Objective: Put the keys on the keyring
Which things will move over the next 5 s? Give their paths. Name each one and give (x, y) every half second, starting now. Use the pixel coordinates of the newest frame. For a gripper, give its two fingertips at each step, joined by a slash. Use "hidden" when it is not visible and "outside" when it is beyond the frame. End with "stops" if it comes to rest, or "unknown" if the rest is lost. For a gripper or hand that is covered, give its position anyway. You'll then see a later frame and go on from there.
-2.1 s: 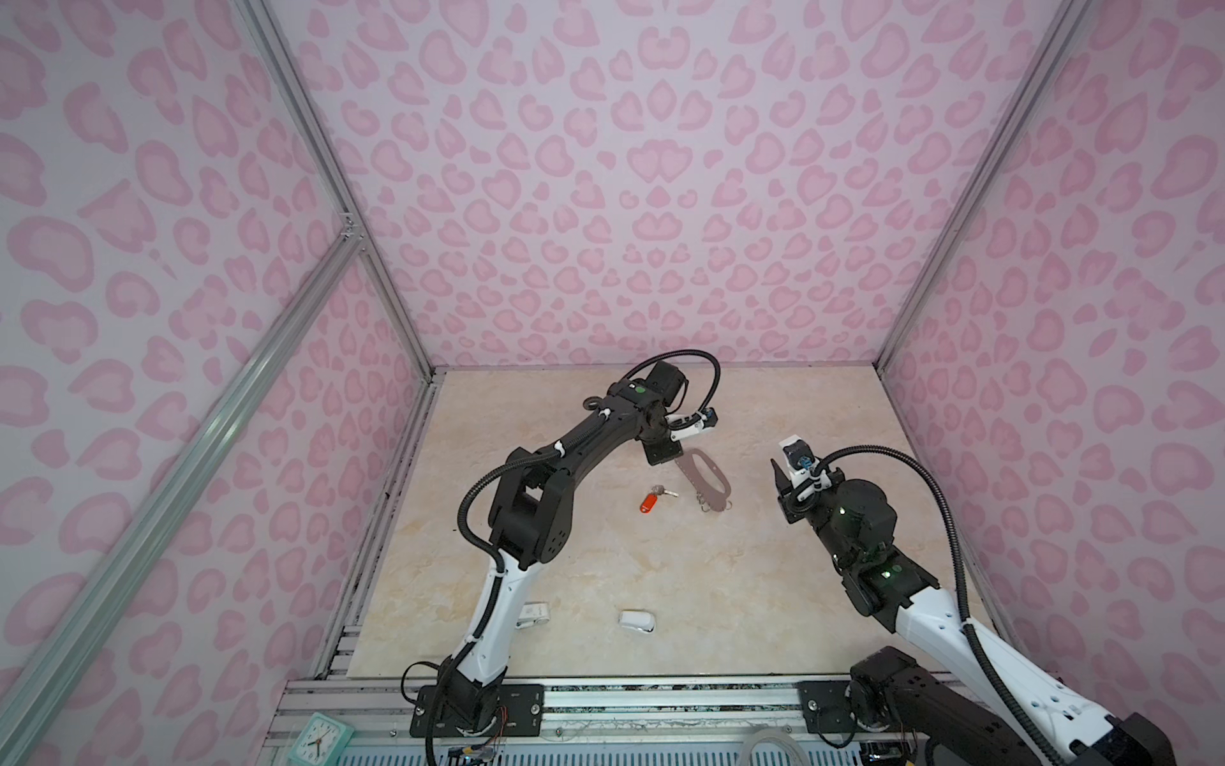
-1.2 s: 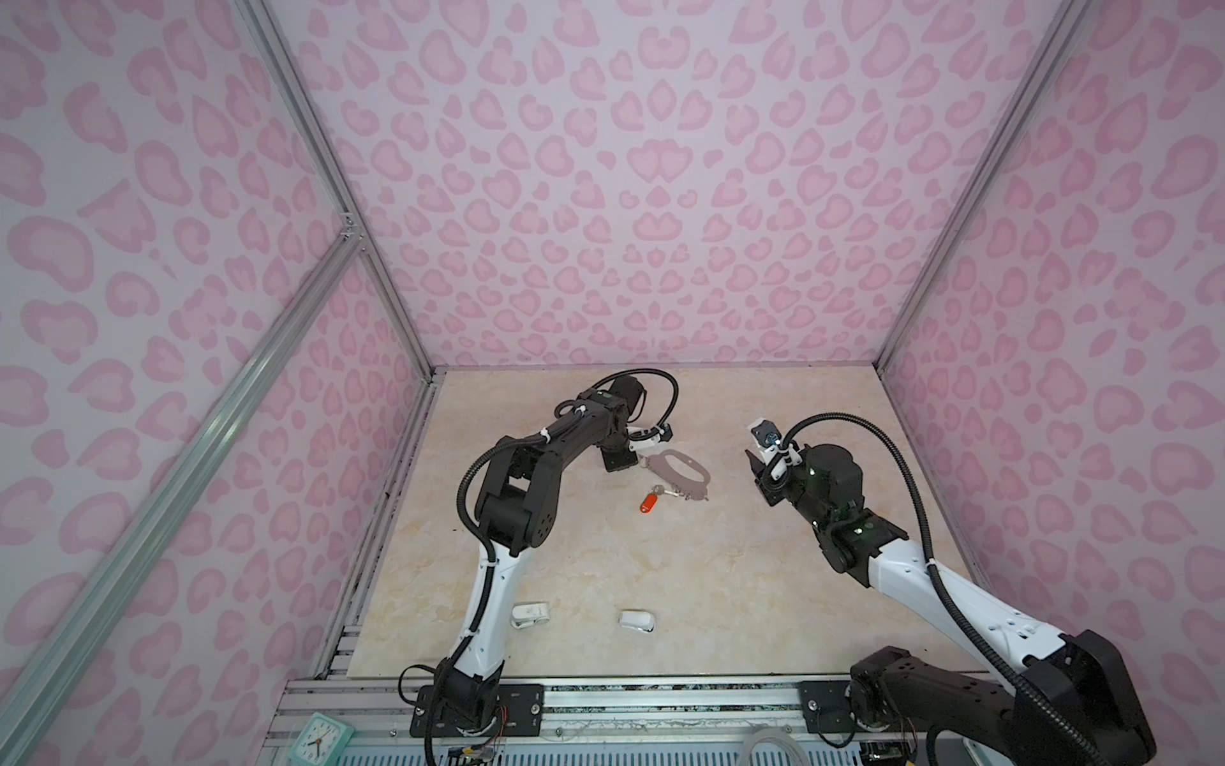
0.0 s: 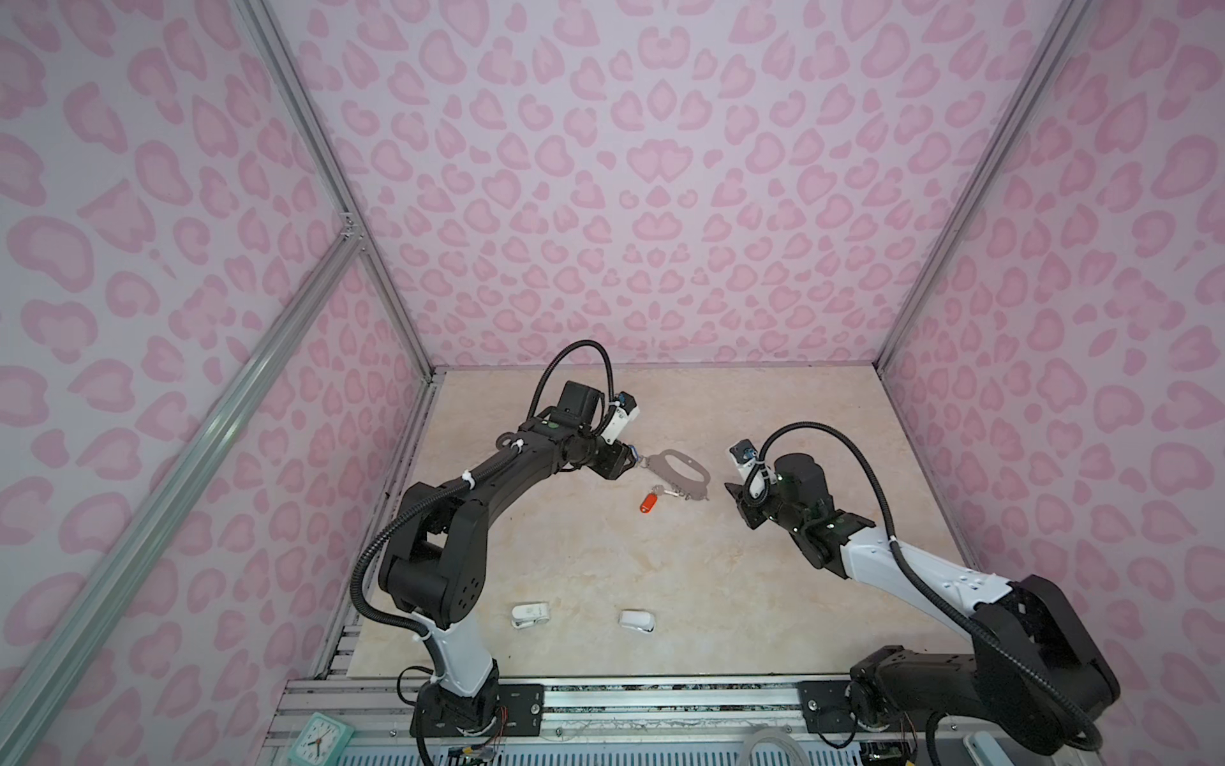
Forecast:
large metal keyring holder: (678, 473) (678, 473) (678, 473) (678, 473) (678, 473) (678, 473) (678, 473) (678, 473) (687, 486) (700, 510) (707, 528)
key with blue tag: (634, 456) hidden hidden hidden (634, 456) (634, 456) (634, 456) (634, 456) (648, 464) (678, 491) (700, 525)
robot's left gripper: (619, 453)/(634, 464) (633, 471)/(649, 479) (638, 473)/(653, 478) (635, 468)/(649, 474) (612, 450)/(627, 454) (609, 452)/(624, 456) (609, 452)/(623, 456) (609, 452)/(624, 456) (618, 451)/(630, 459) (653, 466)/(661, 482) (691, 488)/(698, 506)
robot's right gripper: (726, 485)/(741, 475) (697, 476)/(710, 466) (694, 486)/(706, 479) (694, 491)/(705, 482) (699, 509)/(699, 496) (697, 508)/(694, 494) (693, 499)/(691, 488) (692, 497)/(691, 493) (694, 490)/(694, 490) (706, 492)/(706, 491) (714, 503)/(714, 503)

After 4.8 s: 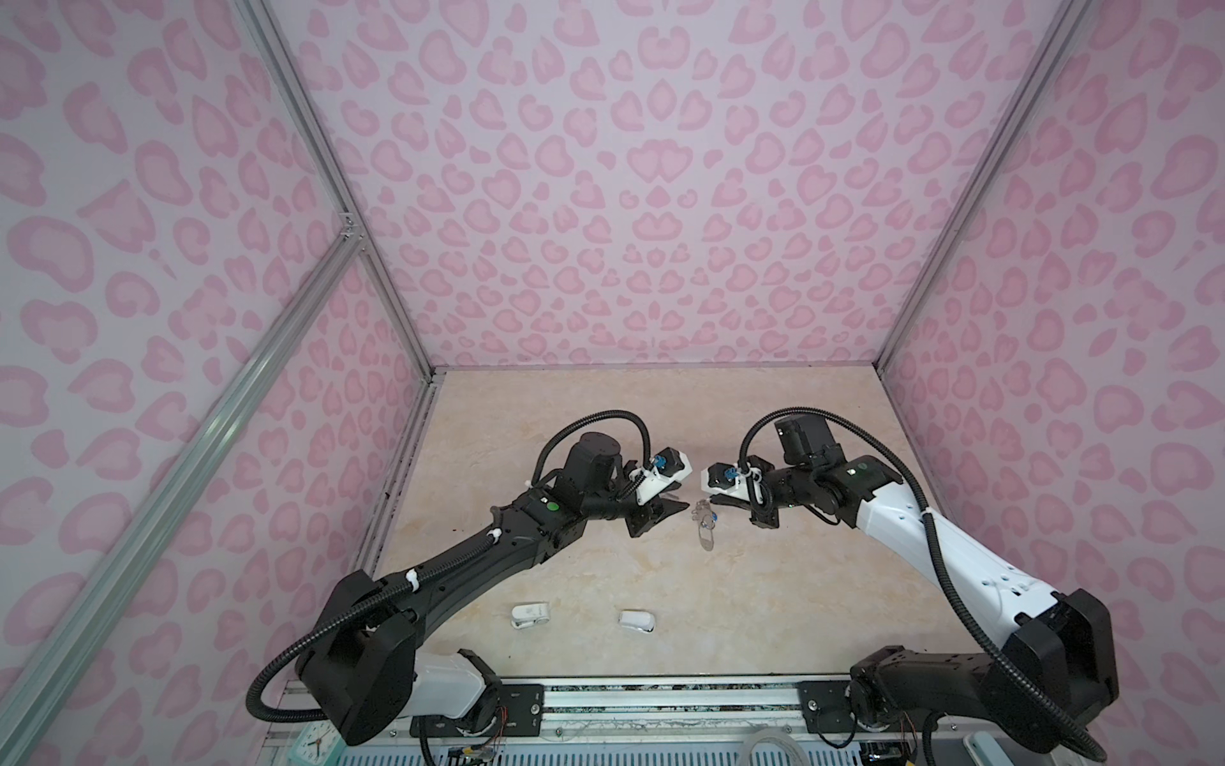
key with blue tag: (702, 517) (697, 538) (701, 541) (704, 540) (704, 539) (702, 537) (702, 539) (702, 541) (701, 540) (707, 542) (718, 550)
robot's left gripper: (679, 487)/(686, 504) (702, 491)/(708, 507) (701, 501)/(706, 513) (706, 500)/(709, 508) (714, 505)/(714, 505) (721, 505)/(721, 505) (721, 507)/(722, 507) (719, 506)/(719, 506) (718, 508)/(718, 508) (714, 487)/(717, 504) (710, 500)/(710, 515)
robot's right gripper: (712, 501)/(712, 501) (716, 506)/(716, 506) (716, 506)/(716, 506) (714, 506)/(714, 505) (736, 508)/(739, 496) (733, 503)/(736, 493) (727, 503)/(729, 495) (729, 516)/(731, 506) stops

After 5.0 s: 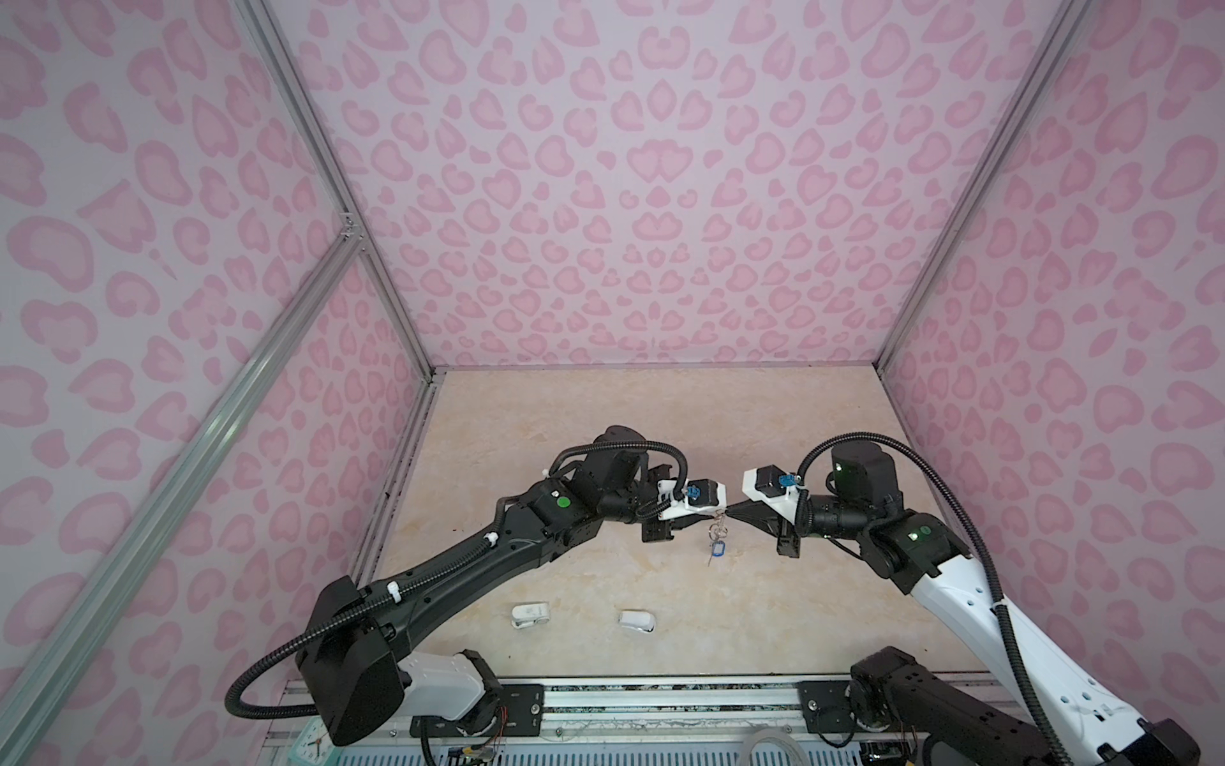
key with blue tag: (718, 550) (706, 542) (708, 544) (725, 534) (710, 534) (694, 534) (710, 535) (719, 538) (711, 544) (720, 559) (705, 560)
robot's left gripper: (710, 500)/(710, 515) (716, 509)/(716, 518) (718, 513)/(718, 514) (723, 504)/(723, 504) (733, 499)/(733, 500) (736, 499)/(736, 499) (736, 498)/(737, 502) (724, 488)/(724, 506) (716, 492)/(715, 509) (708, 495)/(707, 514) (707, 507)/(704, 526)

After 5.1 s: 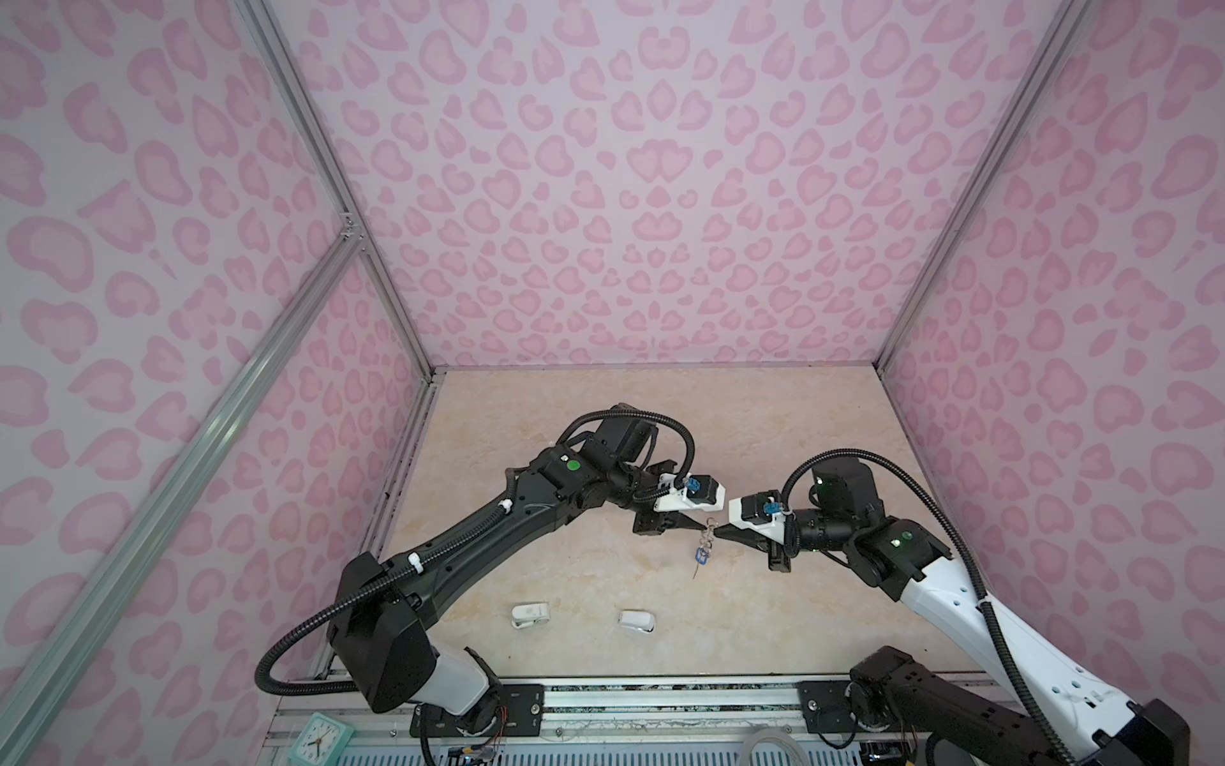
key with blue tag: (701, 559) (691, 559) (696, 560) (701, 558) (704, 544) (704, 546) (693, 548) (731, 550) (727, 550) stops
robot's left gripper: (707, 508)/(704, 526) (710, 518)/(708, 528) (708, 530)/(708, 530) (705, 520)/(705, 520) (711, 510)/(711, 510) (714, 512)/(714, 512) (711, 497)/(713, 513) (625, 433)/(644, 447) (627, 470)/(642, 478) (647, 482)/(659, 490) (649, 485)/(658, 490)

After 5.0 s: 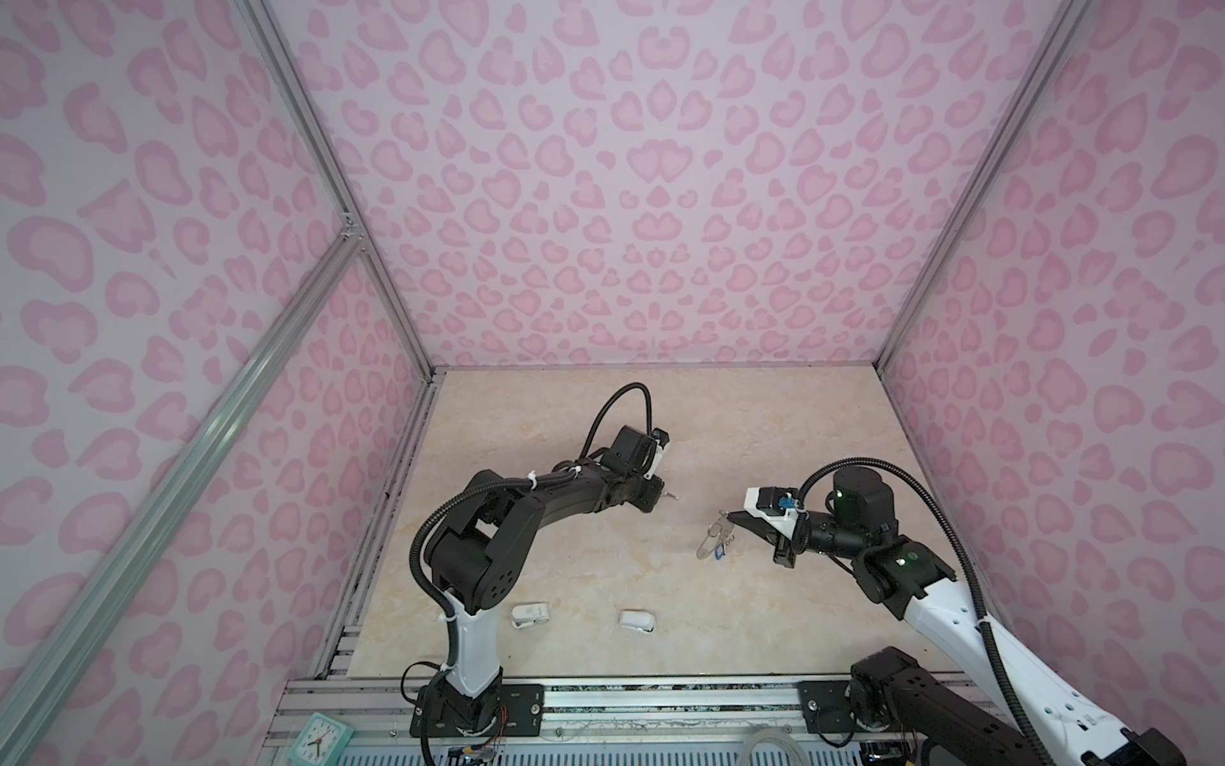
key with blue tag: (720, 552) (722, 549) (720, 548) (720, 547) (721, 541) (721, 536) (717, 534) (706, 538) stops
key with red tag: (655, 500) (655, 500) (657, 500) (662, 502) (662, 501) (662, 500) (663, 502) (666, 507) (675, 514) (682, 511) (685, 508)
robot's left gripper: (649, 485)/(658, 490) (650, 492)/(658, 496) (651, 492)/(656, 495) (655, 492)/(655, 492) (653, 496)/(653, 497) (657, 488)/(657, 488) (669, 499)/(669, 499) (666, 503)/(666, 503) (676, 503)/(676, 504) stops
robot's right gripper: (729, 517)/(729, 517) (729, 517)/(729, 516) (728, 517)/(728, 517) (727, 517)/(728, 516) (728, 517)/(728, 516) (738, 507)/(738, 506) (728, 510)/(729, 509) (726, 508)/(726, 508) (718, 512)/(718, 512) (713, 506)/(713, 505) (705, 505)/(705, 505)

